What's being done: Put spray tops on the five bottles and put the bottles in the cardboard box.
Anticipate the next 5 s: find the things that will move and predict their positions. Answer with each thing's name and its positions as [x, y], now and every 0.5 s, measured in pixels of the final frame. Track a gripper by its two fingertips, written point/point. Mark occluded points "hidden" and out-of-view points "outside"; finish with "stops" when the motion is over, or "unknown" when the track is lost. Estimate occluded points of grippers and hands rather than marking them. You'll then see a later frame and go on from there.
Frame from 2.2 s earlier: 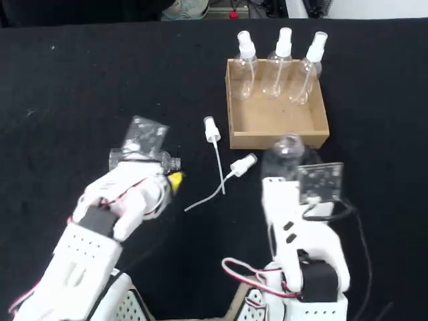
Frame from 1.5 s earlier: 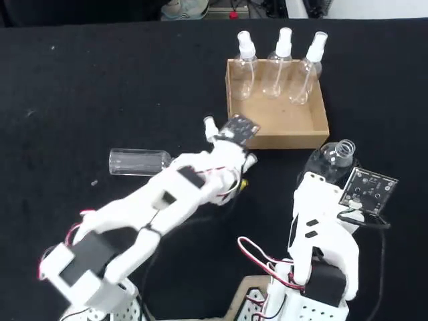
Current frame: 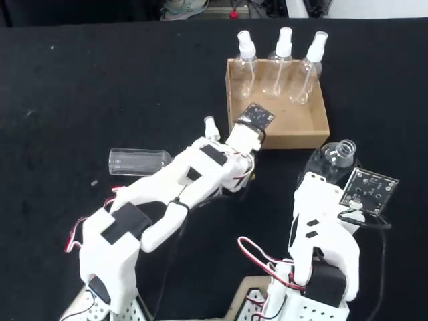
clear plastic bottle: [334, 160] [334, 160] [334, 160] [292, 160] [240, 160] [218, 158] [209, 164] stops
white spray top with curved tube: hidden hidden [224, 187] [188, 149] [142, 100] [110, 94] [179, 90] [195, 79] [204, 88] [208, 85] [210, 87]
left gripper: [232, 162]/[253, 177] [234, 160]/[256, 175] [235, 169]/[248, 180] [190, 131]/[208, 139] [133, 81]/[160, 86] [85, 75]/[122, 71] [160, 67]/[195, 69] [181, 47]/[215, 55] [193, 58]/[223, 67] [195, 56]/[228, 65] [201, 57]/[232, 66]
right gripper: [317, 149]/[354, 160] [317, 149]/[354, 160] [317, 149]/[354, 160] [275, 151]/[312, 151] [223, 152]/[259, 140] [200, 154]/[233, 135] [191, 162]/[223, 140] stops

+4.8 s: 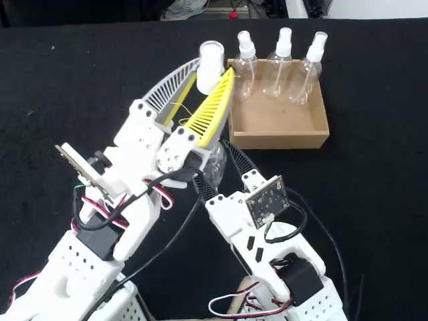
clear plastic bottle: [209, 164] [209, 164] [209, 164] [209, 164] [209, 164] [209, 164] [209, 164] [209, 164] [209, 164] [211, 162] [230, 149]
white spray top with curved tube: [211, 88] [210, 86] [214, 97] [212, 111] [210, 125] [208, 138] [208, 142] [209, 146] [209, 147] [211, 145] [233, 135]
left gripper: [201, 58]/[232, 68] [201, 56]/[231, 65] [208, 70]/[235, 79] [205, 86]/[233, 95] [202, 102]/[231, 112] [199, 118]/[229, 128] [186, 108]/[224, 123] [178, 106]/[223, 123] [190, 112]/[233, 132] [182, 105]/[226, 124] [144, 118]/[187, 128]
right gripper: [191, 162]/[223, 140] [191, 162]/[223, 140] [191, 162]/[223, 140] [191, 162]/[223, 140] [191, 162]/[223, 140] [191, 162]/[223, 140] [191, 162]/[223, 140] [191, 162]/[223, 140] [191, 162]/[223, 140] [192, 162]/[224, 139] [211, 146]/[247, 129]

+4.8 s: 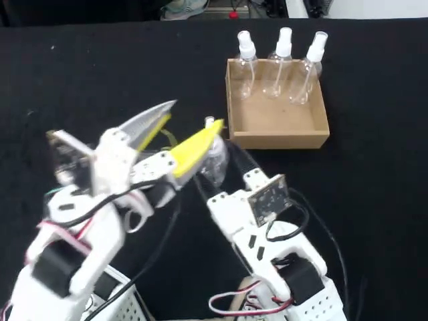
clear plastic bottle: [212, 160] [257, 132] [255, 90] [259, 94] [257, 100] [252, 102] [247, 103] [246, 108] [249, 110] [251, 113] [252, 114]
white spray top with curved tube: [212, 143] [264, 122] [257, 72] [263, 76] [260, 83] [253, 85] [247, 87] [246, 92] [250, 96] [254, 99] [255, 100]
left gripper: [177, 100]/[223, 120] [94, 144]/[134, 140] [105, 156]/[141, 152] [106, 157]/[142, 154] stops
right gripper: [193, 161]/[225, 139] [239, 124]/[279, 114] [236, 82]/[272, 72] [242, 82]/[276, 78] [241, 90]/[273, 88] [237, 95]/[268, 92] [232, 97]/[262, 94] [231, 102]/[261, 98] [232, 103]/[263, 100] [234, 104]/[265, 101] [234, 102]/[267, 100]

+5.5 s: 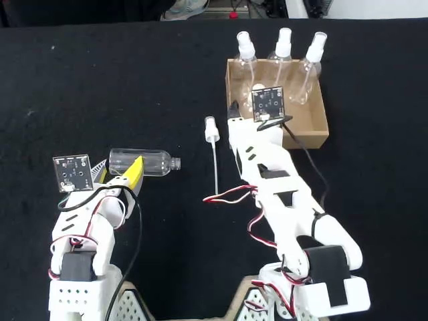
clear plastic bottle: [142, 162] [142, 162] [142, 162] [142, 162] [142, 162] [142, 162] [145, 165] [159, 179] [165, 185] [158, 181] [153, 179]
left gripper: [106, 159]/[141, 156] [106, 159]/[141, 156] [106, 159]/[141, 156] [106, 159]/[141, 156] [96, 159]/[130, 153] [65, 147]/[102, 137] [85, 135]/[113, 133] [109, 173]/[130, 176] [121, 198]/[138, 202] [101, 192]/[121, 193] [76, 182]/[98, 176]
right gripper: [235, 100]/[270, 98] [235, 110]/[286, 105] [237, 109]/[291, 105] [240, 106]/[297, 102] [248, 138]/[306, 131] [187, 175]/[243, 141] [187, 185]/[238, 151] [187, 185]/[238, 151] [186, 184]/[239, 151] [175, 180]/[227, 150] [156, 173]/[197, 157]

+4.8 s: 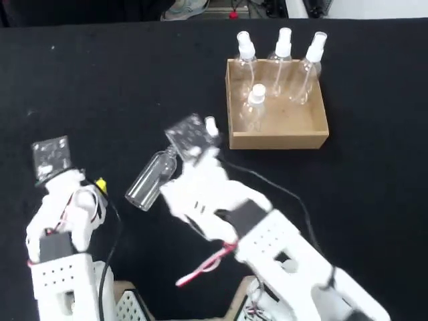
clear plastic bottle: [153, 179] [153, 179] [153, 179] [155, 179] [182, 185] [182, 184] [182, 176] [248, 149] [369, 143] [404, 166] [407, 166]
left gripper: [77, 182]/[102, 179] [75, 182]/[92, 172] stops
right gripper: [163, 175]/[207, 147] [146, 170]/[182, 171] [147, 160]/[180, 175] [146, 167]/[172, 174] [165, 183]/[188, 170] [167, 185]/[190, 172] [168, 177]/[190, 164] [233, 149]/[260, 142] [354, 138]/[386, 148] [390, 154]/[419, 175] [392, 151]/[419, 177]

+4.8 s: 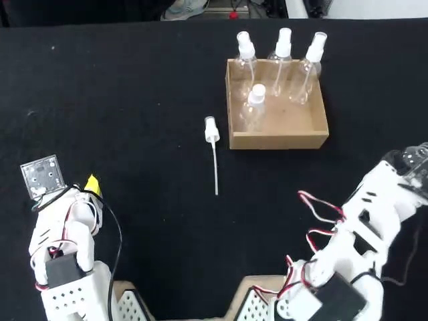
clear plastic bottle: [408, 165] [405, 166] [397, 167] [390, 173] [392, 176] [393, 178] stops
right gripper: [392, 150]/[420, 176] [391, 151]/[417, 177] [385, 152]/[410, 177] [378, 159]/[405, 184] [383, 161]/[413, 192] [388, 162]/[421, 200] [393, 164]/[427, 206] [389, 166]/[427, 203] [380, 170]/[427, 204] [379, 170]/[427, 201] [378, 169]/[427, 197]

